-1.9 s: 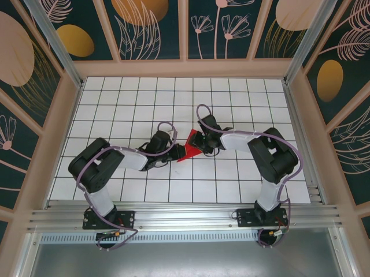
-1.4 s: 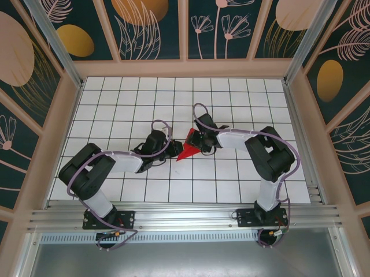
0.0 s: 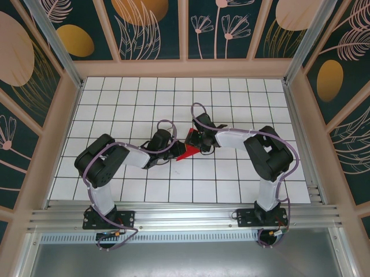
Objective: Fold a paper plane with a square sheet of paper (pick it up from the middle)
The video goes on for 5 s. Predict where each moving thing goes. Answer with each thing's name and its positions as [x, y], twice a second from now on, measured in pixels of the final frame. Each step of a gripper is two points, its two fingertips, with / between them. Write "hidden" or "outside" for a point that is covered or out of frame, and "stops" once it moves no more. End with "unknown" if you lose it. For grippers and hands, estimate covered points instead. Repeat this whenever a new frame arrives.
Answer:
red folded paper: [190, 144] [190, 144] [191, 144] [191, 144] [190, 144] [190, 143] [192, 141] [195, 137] [197, 135] [193, 142] [189, 149]
robot's right gripper: [190, 144]/[198, 148] [191, 138]/[201, 142] [190, 137]/[191, 137] [191, 145]/[192, 146] [192, 145]/[193, 145] [190, 145]/[191, 146] [193, 141]/[194, 141] [200, 131]/[201, 131] [197, 136]/[198, 136] [189, 148]/[190, 149] [189, 148]/[190, 149]

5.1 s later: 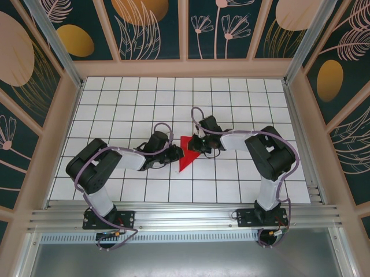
robot's right gripper: [189, 148]/[190, 148] [186, 143]/[188, 143] [186, 151]/[186, 151] [186, 155]/[186, 155] [186, 155]/[186, 155] [185, 154]/[185, 155] [183, 156]/[184, 156] [182, 161]/[183, 161] [181, 165]/[182, 165] stops

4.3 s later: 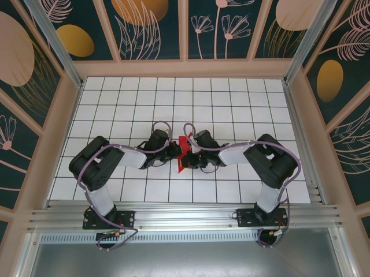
robot's left gripper: [181, 151]/[181, 151] [181, 151]/[181, 151] [181, 151]/[181, 151] [181, 151]/[181, 151] [178, 148]/[182, 146] [177, 157]/[181, 156] [178, 159]/[181, 158] [181, 161]/[184, 160] [177, 163]/[180, 162] stops
robot's right gripper: [181, 165]/[182, 165] [179, 166]/[180, 166] [189, 150]/[190, 150] [188, 150]/[188, 150] [187, 150]/[187, 151] [186, 150]/[187, 150] stops

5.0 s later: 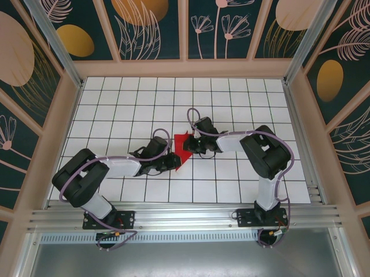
robot's left gripper: [178, 164]/[181, 163] [177, 165]/[180, 164] [176, 165]/[179, 164] [177, 166]/[180, 165] [176, 167]/[179, 166] [177, 168]/[178, 167] [174, 173]/[175, 173] [177, 154]/[179, 154] [178, 153]/[179, 152] [177, 155]/[178, 155] [177, 156]/[178, 156]
robot's right gripper: [184, 148]/[185, 148] [184, 148]/[185, 148] [184, 148]/[185, 148] [184, 148]/[185, 148] [184, 148]/[184, 148] [184, 148]/[184, 148] [183, 148]/[184, 149] [183, 148]/[184, 148] [183, 148]/[184, 148] [183, 144]/[185, 145] [181, 142]/[182, 142]

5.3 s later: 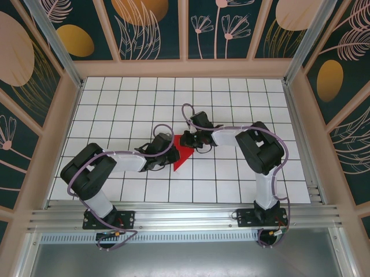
robot's left gripper: [177, 155]/[178, 155] [177, 152]/[178, 152] [176, 154]/[177, 154] [176, 154]/[177, 154] [177, 154]/[178, 154] [177, 154]/[178, 154] [177, 154]/[178, 154] [177, 154]/[178, 154] [177, 154]/[178, 154] [174, 153]/[179, 152] [166, 158]/[172, 155]
robot's right gripper: [181, 143]/[182, 144] [181, 145]/[182, 145] [182, 144]/[183, 144] [181, 144]/[182, 144] [184, 136]/[185, 137] [193, 124]/[194, 125] [184, 136]/[184, 136] [185, 136]/[186, 136] [191, 126]/[191, 126] [187, 133]/[189, 134] [180, 144]/[183, 144]

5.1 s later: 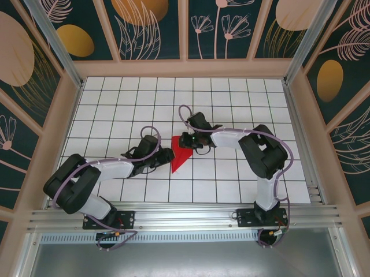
red folded paper: [182, 151] [182, 151] [172, 142] [160, 130] [147, 119] [155, 124] [155, 124] [156, 128] [158, 133] [164, 139] [169, 140]
robot's left gripper: [167, 157]/[173, 155] [173, 157]/[177, 156] [177, 153]/[177, 153] [157, 127]/[157, 127] [149, 129]/[149, 130] [161, 135]/[167, 138] [164, 128]/[178, 130] [129, 136]/[143, 129] [129, 137]/[142, 129] [141, 135]/[149, 130] [162, 138]/[165, 136]
robot's right gripper: [180, 144]/[183, 144] [179, 144]/[181, 144] [183, 134]/[189, 135] [204, 128]/[216, 132] [220, 127]/[231, 133] [225, 127]/[237, 133] [212, 127]/[223, 132] [161, 126]/[173, 129] [160, 125]/[163, 125] [172, 135]/[173, 135] [173, 135]/[177, 134]

